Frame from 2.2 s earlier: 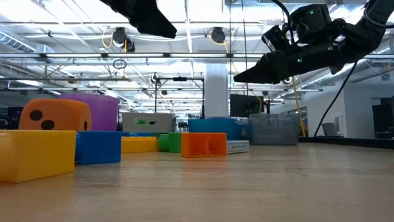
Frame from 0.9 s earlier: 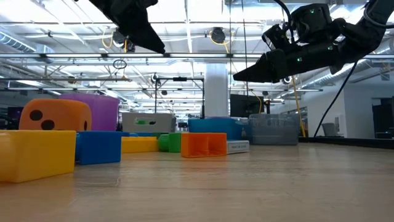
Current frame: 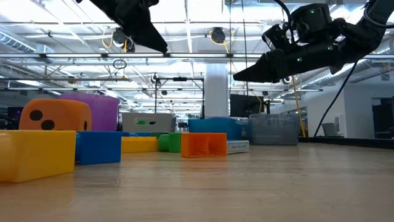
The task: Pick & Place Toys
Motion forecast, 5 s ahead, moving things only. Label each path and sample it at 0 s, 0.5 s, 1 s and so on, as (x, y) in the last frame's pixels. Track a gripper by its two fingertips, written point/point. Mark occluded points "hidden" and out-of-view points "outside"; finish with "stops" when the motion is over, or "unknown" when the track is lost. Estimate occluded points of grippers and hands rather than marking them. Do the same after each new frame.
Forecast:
robot's left gripper: (169, 51)/(168, 47) (168, 51)/(168, 47) (169, 50)/(167, 44) (166, 60)/(163, 53) (169, 84)/(167, 78) (177, 86)/(176, 77) (177, 86)/(176, 78) (154, 105)/(152, 101) (132, 116)/(129, 110) (159, 104)/(156, 96) (171, 104)/(167, 97)

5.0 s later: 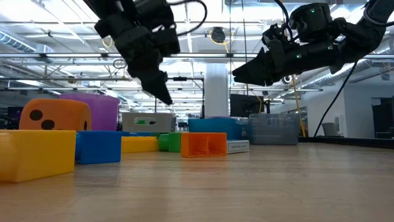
yellow building block: (139, 144) (139, 144) (139, 144) (139, 144) (139, 144) (139, 144) (138, 144) (134, 144) (127, 144) stops
dark green building block: (160, 141) (160, 141) (160, 141) (160, 141) (160, 141) (160, 141) (158, 141) (151, 141) (145, 141) stops
robot's left gripper: (171, 104)/(167, 97) (173, 107)/(169, 101) (146, 118)/(141, 111) (149, 119)/(149, 116) (152, 120)/(154, 116) (152, 120)/(154, 115) (154, 138)/(158, 133) (152, 137)/(153, 135) (146, 125)/(146, 125) (160, 99)/(160, 98) (156, 103)/(157, 100)
robot's right gripper: (233, 73)/(235, 80) (232, 72)/(234, 78) (232, 72)/(234, 78) (232, 72)/(234, 78) (232, 72)/(234, 78) (232, 72)/(234, 78) (232, 73)/(235, 79) (232, 72)/(234, 78) (232, 72)/(234, 79) (232, 71)/(234, 78) (230, 58)/(232, 66)

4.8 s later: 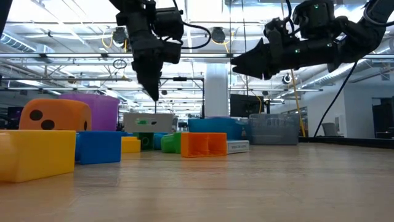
robot's left gripper: (157, 101)/(157, 100) (146, 105)/(147, 101) (147, 80)/(146, 74) (172, 60)/(172, 51) (186, 46)/(185, 36) (186, 46)/(186, 36) (195, 24)/(196, 13) (195, 23)/(196, 12) (178, 23)/(178, 14) (155, 35)/(151, 23) (130, 60)/(128, 51)
robot's right gripper: (231, 62)/(233, 70) (230, 57)/(232, 65) (230, 57)/(232, 65) (230, 59)/(233, 66) (230, 60)/(233, 68) (230, 60)/(233, 68) (230, 60)/(233, 68) (230, 60)/(233, 68) (230, 60)/(233, 68) (230, 54)/(232, 64) (231, 33)/(233, 48)

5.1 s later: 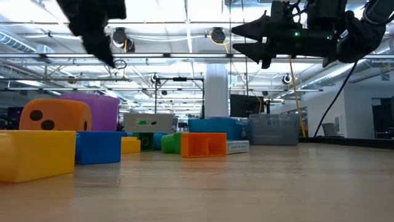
robot's left gripper: (118, 68)/(116, 60) (82, 81)/(79, 74) (87, 84)/(87, 78) (88, 88)/(92, 74) (82, 102)/(81, 88) (73, 101)/(67, 89) (65, 102)/(54, 90) (67, 102)/(63, 92) (80, 101)/(74, 93) (79, 108)/(67, 104) (72, 113)/(58, 110)
robot's right gripper: (232, 31)/(233, 46) (231, 37)/(231, 53) (244, 28)/(232, 42) (240, 42)/(232, 52) (240, 46)/(232, 55) (240, 46)/(232, 55) (237, 49)/(232, 58) (238, 51)/(232, 59) stops

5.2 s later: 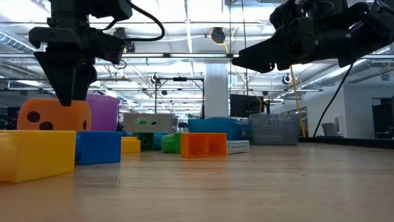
orange foam die: (54, 128) (53, 128) (53, 128) (53, 128) (82, 109) (117, 86) (161, 77) (199, 91) (207, 104) (210, 110) (210, 116)
robot's left gripper: (69, 114)/(55, 109) (63, 120)/(45, 117) (65, 120)/(46, 119) (67, 120)/(52, 119) (75, 115)/(63, 113) (110, 81)/(104, 77) (170, 71)/(168, 70) (208, 80)/(204, 83) (216, 93)/(211, 96) (218, 100)/(214, 102) (219, 105)/(214, 107)
robot's right gripper: (238, 54)/(232, 62) (238, 55)/(232, 62) (238, 55)/(232, 62) (238, 55)/(232, 62) (238, 55)/(232, 62) (238, 55)/(232, 62) (243, 83)/(241, 87) (255, 102)/(251, 106) (256, 103)/(252, 107) (252, 104)/(251, 104) (237, 89)/(241, 91)

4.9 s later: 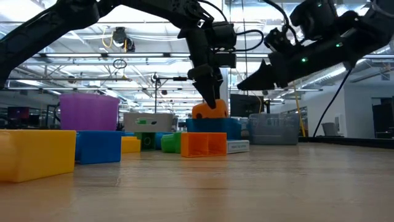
orange foam die: (210, 116) (211, 116) (214, 115) (210, 116) (206, 118) (205, 120) stops
robot's left gripper: (219, 106)/(214, 107) (220, 105)/(215, 106) (225, 104)/(220, 104) (221, 105)/(217, 105) (227, 101)/(223, 101) (222, 59)/(220, 57) (182, 17)/(180, 5) (183, 38)/(183, 25) (191, 9)/outside outside outside
robot's right gripper: (238, 88)/(242, 89) (230, 85)/(231, 86) (224, 94)/(224, 94) (218, 104)/(218, 104) (223, 119)/(223, 119) (220, 102)/(220, 102) (228, 53)/(227, 55) (239, 41)/(238, 43) (240, 47)/(239, 49) stops

